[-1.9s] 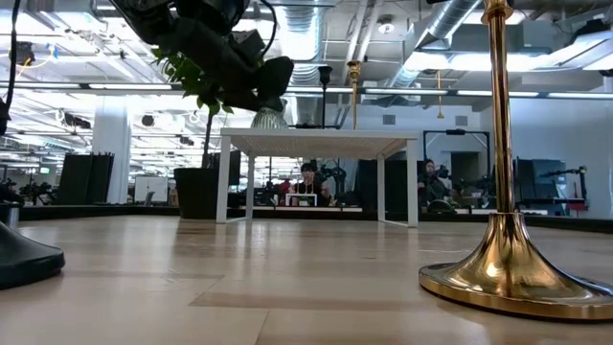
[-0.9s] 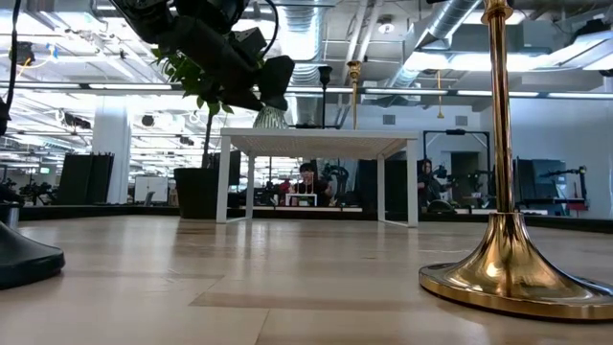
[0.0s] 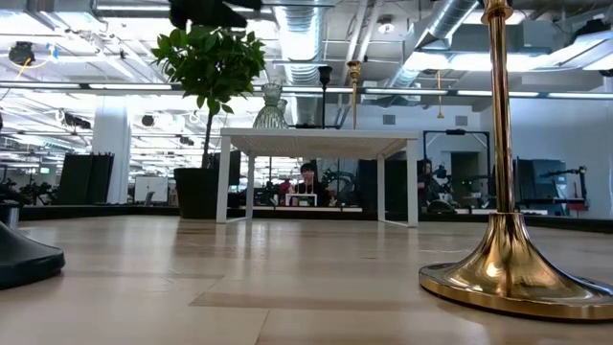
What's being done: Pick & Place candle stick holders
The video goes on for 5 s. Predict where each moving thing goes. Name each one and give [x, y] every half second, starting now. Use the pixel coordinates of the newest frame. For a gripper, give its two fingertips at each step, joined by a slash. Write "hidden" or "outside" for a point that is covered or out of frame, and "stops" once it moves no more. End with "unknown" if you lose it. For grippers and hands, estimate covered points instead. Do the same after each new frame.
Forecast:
black candlestick holder: [23, 251] [23, 251] [23, 251] [23, 251] [23, 251] [23, 251] [32, 178] [46, 168] [124, 108] [287, 42] [331, 53]
left gripper: [245, 23]/[261, 7] outside outside outside outside outside [25, 106]/[18, 116] [67, 120]/[57, 129] [169, 72]/[160, 71] [286, 29]/[293, 22] [328, 51]/[336, 47]

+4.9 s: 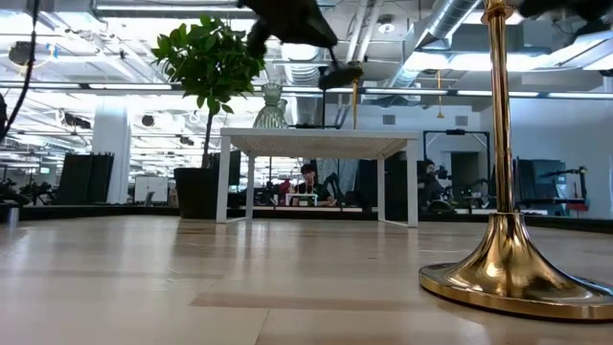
black candlestick holder: [331, 50] [330, 64] [323, 73] [323, 76] [324, 78] stops
left gripper: [329, 45]/[336, 41] [328, 74]/[336, 71] [321, 88]/[329, 86] [321, 91]/[329, 90] [322, 95]/[330, 93] [323, 98]/[332, 96] [323, 100]/[334, 98] [319, 100]/[339, 98] [318, 72]/[336, 68] outside outside

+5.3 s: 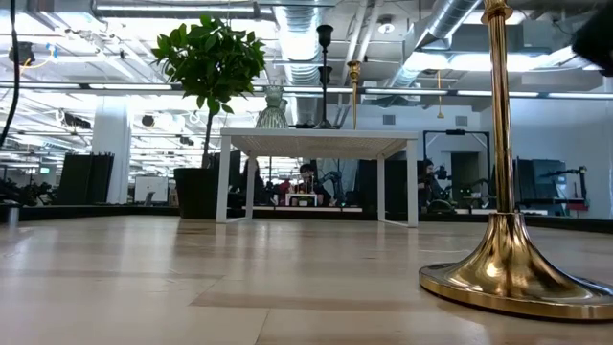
gold candlestick holder: [508, 182] [508, 182] [508, 182] [505, 188] [483, 183] [431, 141] [394, 56] [385, 54] [372, 88] [374, 91] [374, 92]
right gripper: outside outside [508, 21]/[538, 96] [477, 16]/[520, 90] [436, 28]/[445, 86] [383, 52]/[380, 77] [371, 20]/[374, 27] [376, 42]/[380, 46] [364, 80]/[369, 82] stops

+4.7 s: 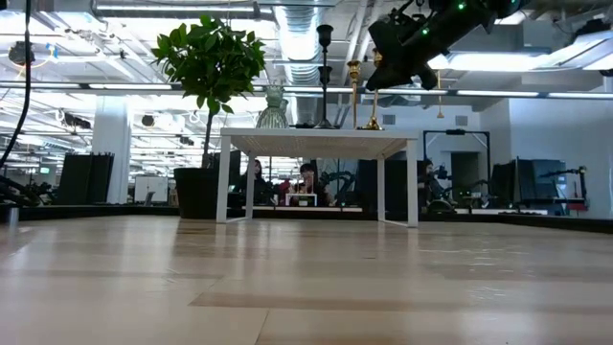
right gripper: [366, 86]/[371, 88] [363, 82]/[369, 86] [358, 78]/[369, 86] [365, 91]/[376, 99] [382, 94]/[391, 100] [395, 88]/[401, 92] outside outside outside outside outside

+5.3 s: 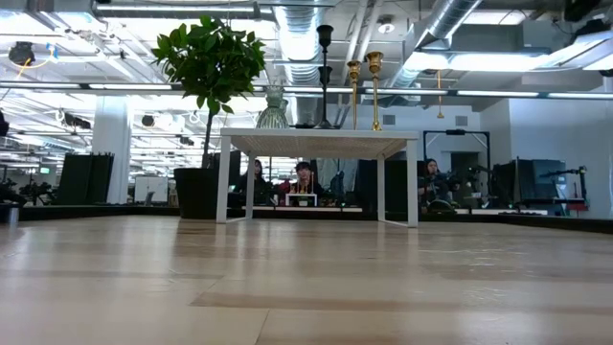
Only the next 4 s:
left gripper: outside outside [146, 10]/[149, 9] [160, 73]/[164, 72] [163, 94]/[167, 93] stops
right gripper: outside outside [515, 9]/[519, 11] [500, 78]/[504, 80] [495, 105]/[499, 107] stops

